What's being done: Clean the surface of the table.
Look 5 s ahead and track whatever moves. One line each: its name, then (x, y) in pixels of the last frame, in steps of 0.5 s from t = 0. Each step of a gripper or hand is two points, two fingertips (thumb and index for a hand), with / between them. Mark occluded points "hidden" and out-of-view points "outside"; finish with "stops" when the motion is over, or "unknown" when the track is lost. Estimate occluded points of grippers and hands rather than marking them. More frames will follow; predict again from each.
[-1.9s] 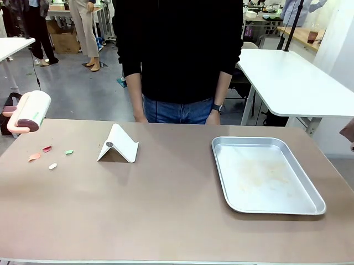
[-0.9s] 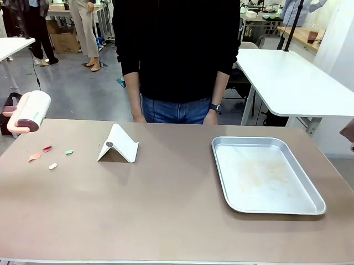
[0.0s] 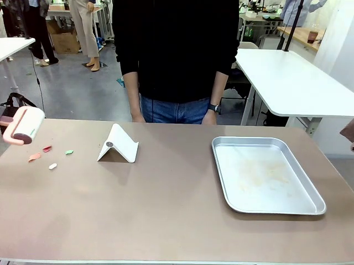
pink lint roller with black grip: (11, 123) (9, 135) (9, 145) (14, 148) (21, 149) (35, 149) (49, 148) (58, 146) (59, 137) (42, 112) (39, 120)
red paper scrap: (47, 149) (47, 149) (47, 149) (47, 149) (49, 148) (62, 144) (74, 141) (83, 140) (85, 132) (71, 103) (69, 111)
hand on the left: (145, 126)/(141, 133) (146, 126)/(141, 133) (146, 126)/(141, 132) (145, 125)/(141, 132) (146, 125)/(142, 131) (152, 125)/(148, 131) (159, 125)/(155, 131) (163, 124)/(158, 130) (163, 123)/(159, 129) (157, 123)/(153, 129) (156, 123)/(152, 129)
hand on the right: (202, 127)/(206, 134) (202, 127)/(205, 134) (201, 127)/(204, 134) (200, 127)/(203, 134) (200, 127)/(203, 134) (208, 127)/(211, 134) (216, 127)/(219, 134) (221, 128)/(224, 134) (222, 127)/(225, 134) (212, 126)/(216, 133) outside
robot's left gripper: outside outside outside outside (2, 140)/outside (19, 140)/(16, 145) (34, 139)/(31, 143) (46, 139)/(43, 142) (47, 131)/(45, 135) (19, 101)/(17, 105) (3, 124)/(2, 130)

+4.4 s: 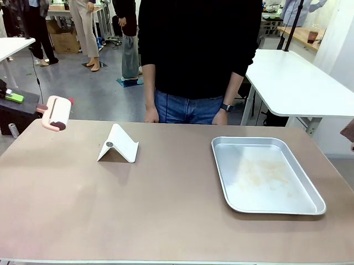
pink lint roller with black grip: (43, 110) (40, 118) (36, 126) (33, 133) (33, 133) (37, 131) (50, 121) (54, 117) (66, 112) (100, 116) (106, 120)
brown cloth: (350, 133) (350, 133) (350, 133) (350, 133) (350, 133) (350, 133) (350, 133) (350, 133) (350, 133) (350, 133) (339, 132)
red paper scrap: (71, 101) (70, 109) (68, 118) (67, 125) (67, 125) (70, 123) (83, 114) (86, 111) (95, 108) (122, 115) hidden
robot's left gripper: (24, 102)/(23, 107) (5, 121)/(4, 126) (6, 122)/(5, 128) (6, 122)/(5, 127) (6, 122)/(5, 127) (9, 120)/(7, 125) (30, 108)/(28, 113) (28, 109)/(26, 113) (53, 94)/(49, 98) (89, 103)/(84, 106) (100, 117)/(95, 120)

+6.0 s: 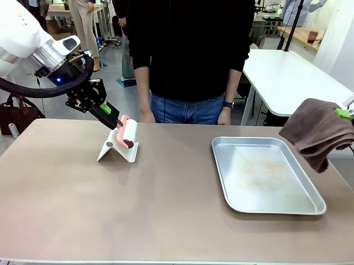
pink lint roller with black grip: (119, 126) (117, 125) (117, 126) (117, 126) (117, 126) (119, 133) (120, 137) (121, 140) stops
brown cloth: (318, 131) (301, 134) (255, 137) (220, 138) (212, 136) (197, 148) (192, 152) (189, 155) (189, 155) (190, 156) (192, 158)
robot's left gripper: (110, 114)/(105, 116) (107, 112)/(102, 115) (109, 113)/(104, 116) (107, 112)/(102, 115) (107, 113)/(102, 116) (109, 120)/(104, 123) (113, 126)/(108, 129) (114, 130)/(109, 132) stops
robot's right gripper: (334, 116)/(337, 113) (330, 118)/(333, 115) (256, 130)/(257, 129) (216, 128)/(217, 128) (217, 129)/(218, 128) (201, 142)/(201, 141) (191, 146)/(191, 146) (193, 148)/(192, 148) stops

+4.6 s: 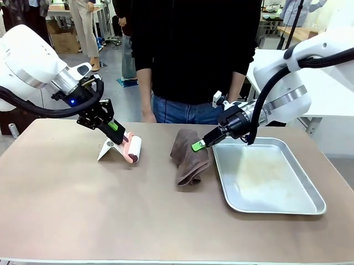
brown cloth: (190, 157) (193, 158) (195, 158) (199, 158) (204, 159) (209, 163) stops
robot's left gripper: (117, 130)/(112, 133) (116, 130)/(112, 133) (118, 134)/(107, 140) (116, 126)/(97, 137) (105, 100)/(88, 116) (91, 89)/(76, 108) (57, 87)/(48, 111) outside outside outside outside
robot's right gripper: (193, 150)/(193, 149) (195, 150)/(195, 147) (197, 150)/(197, 145) (204, 149)/(204, 144) (217, 138)/(216, 140) (221, 130)/(218, 133) (240, 126)/(245, 122) (299, 120)/(314, 111) (332, 128)/outside (338, 136)/outside (337, 135)/outside

